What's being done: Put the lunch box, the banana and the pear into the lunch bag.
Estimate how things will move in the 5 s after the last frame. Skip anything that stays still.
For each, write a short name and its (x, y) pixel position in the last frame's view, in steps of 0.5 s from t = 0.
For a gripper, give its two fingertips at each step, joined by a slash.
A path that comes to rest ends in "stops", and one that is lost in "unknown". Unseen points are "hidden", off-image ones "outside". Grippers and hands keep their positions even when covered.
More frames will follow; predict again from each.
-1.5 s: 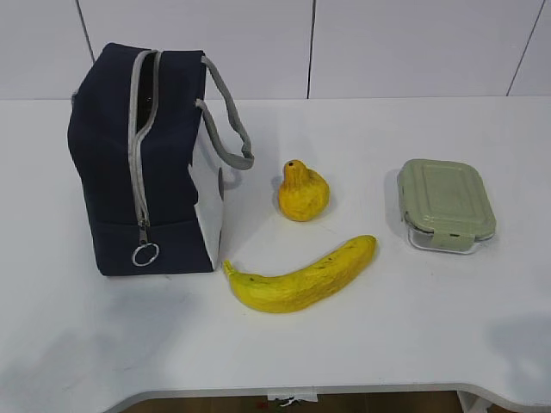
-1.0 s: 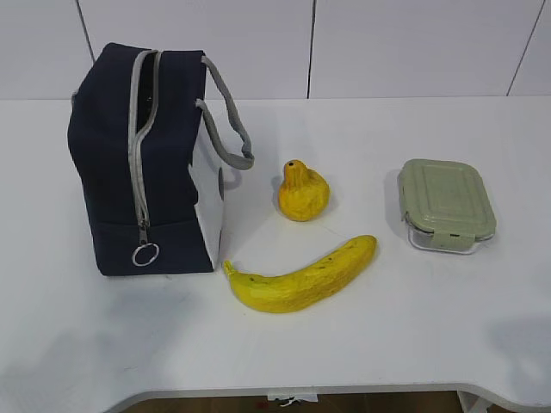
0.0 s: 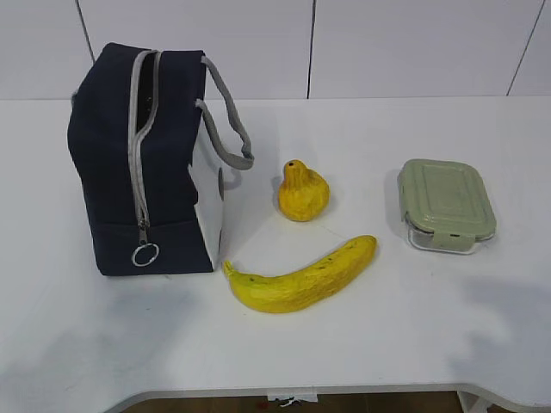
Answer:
robot's right gripper: outside outside outside outside outside outside outside (545, 175)/outside (524, 180)/(546, 210) (512, 186)/(531, 217) (480, 184)/(498, 212)

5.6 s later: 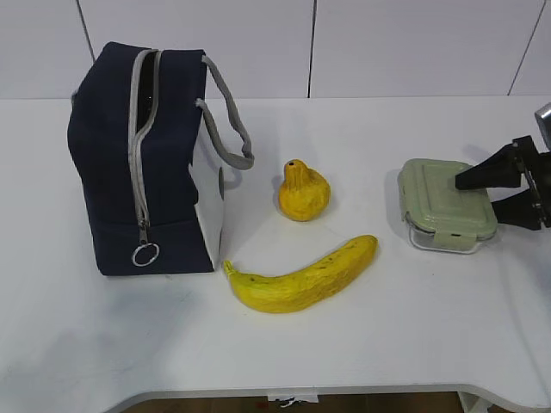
lunch box with green lid: (447, 206) (447, 206) (444, 204) (440, 203) (444, 203) (456, 182) (457, 143) (412, 98) (342, 59) (281, 25) (229, 22)
robot's left gripper: outside outside outside outside outside outside outside outside outside (22, 88)/(50, 80) (78, 109)/(84, 107)
robot's right gripper: (460, 187)/(477, 214) (456, 192)/(473, 219) (457, 192)/(471, 215) (459, 194)/(469, 212) (461, 193)/(471, 213) (475, 175)/(488, 195) (487, 134)/(500, 156) (437, 91)/(448, 116) (361, 18)/(371, 48) outside/(322, 27) outside/(275, 29)

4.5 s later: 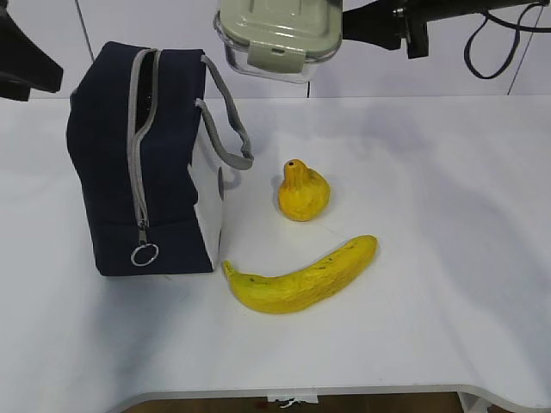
navy lunch bag: (148, 162) (148, 161) (150, 161) (152, 161) (155, 162) (151, 167) (141, 178) (149, 183) (154, 187) stops
lunch box with green lid: (278, 24) (227, 22) (187, 37) (185, 65) (182, 93) (175, 117) (163, 136) (164, 166) (164, 186) (162, 196) (162, 202)
robot's left gripper: (26, 88)/(53, 80) (79, 108)/(83, 107) (91, 104)/(91, 104) (102, 99)/(102, 99) (106, 92)/(106, 92) (104, 100)/(104, 100) (83, 149)/(83, 149) (89, 141)/(89, 141) stops
robot's right gripper: outside/(320, 26) outside/(272, 29) (222, 15)/(236, 48) (244, 78)/(264, 97) (217, 93)/(239, 110) (179, 95)/(203, 113) (175, 124)/(196, 141) (177, 159)/(197, 175) (180, 174)/(201, 189) (182, 164)/(214, 177) (190, 131)/(227, 141)

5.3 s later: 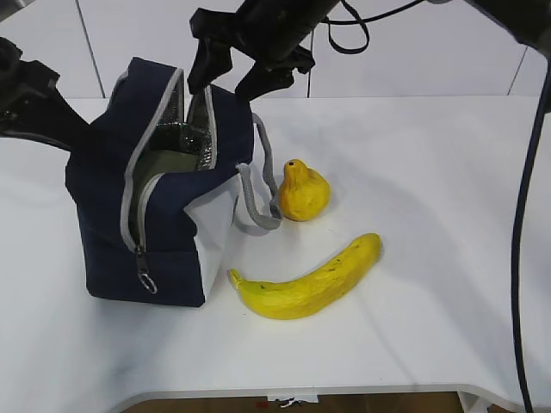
yellow banana: (308, 284) (308, 284) (308, 284) (308, 284) (308, 284) (308, 284) (317, 290) (326, 297) (334, 294) (341, 243) (348, 193)
robot's left gripper: (88, 143)/(88, 143) (83, 147)/(84, 147) (83, 148)/(83, 148) (82, 149)/(82, 149) (79, 151)/(79, 151) (76, 155)/(76, 155) stops
robot's right gripper: (200, 88)/(239, 98) (221, 56)/(264, 65) (283, 128)/(319, 117) (327, 231)/(341, 201) (310, 250)/(310, 212) (295, 277)/(293, 239) (296, 305)/(294, 268) (298, 312)/(296, 285) (302, 319)/(303, 302) (309, 302)/(320, 289) (323, 228)/(340, 217)

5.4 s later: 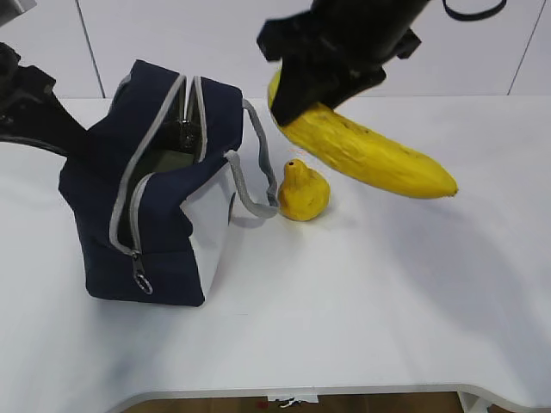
navy lunch bag: (149, 185) (153, 184) (154, 183) (160, 166) (163, 163) (160, 164) (159, 164) (157, 166) stops
yellow banana: (355, 148) (205, 74) (160, 99) (165, 121) (170, 153) (169, 176) (167, 183) (164, 185) (163, 186) stops
robot's left gripper: (86, 149)/(86, 149) (100, 138)/(100, 138) (100, 133)/(100, 133) (94, 88)/(94, 88) (93, 84)/(93, 84) (93, 86)/(93, 86) (92, 88)/(92, 88) (89, 92)/(89, 92) (89, 96)/(89, 96) (88, 101)/(88, 101) (87, 101)/(88, 101)
robot's right gripper: (285, 120)/(308, 116) outside/(190, 16) (139, 22)/(157, 43) (150, 60)/(169, 74) (156, 109)/(175, 120) (154, 114)/(187, 130) (192, 79)/(227, 89) (282, 75)/(319, 72) (293, 118)/(328, 112) (289, 150)/(323, 145) (285, 168)/(319, 164)

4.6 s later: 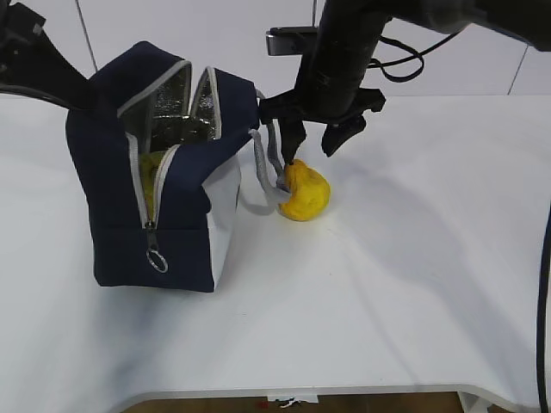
yellow pear: (303, 192) (303, 192) (304, 192) (305, 191) (307, 191) (311, 172) (344, 92) (237, 80) (178, 134) (162, 165) (163, 167)
robot's right gripper: (290, 156)/(324, 151) (285, 169)/(319, 164) (288, 174)/(320, 169) (288, 170)/(318, 166) (295, 169)/(313, 166) (301, 152)/(317, 148) (334, 68)/(351, 63) (245, 40)/(264, 44) (187, 69)/(206, 76) (187, 87)/(228, 99) (233, 98)/(275, 101)

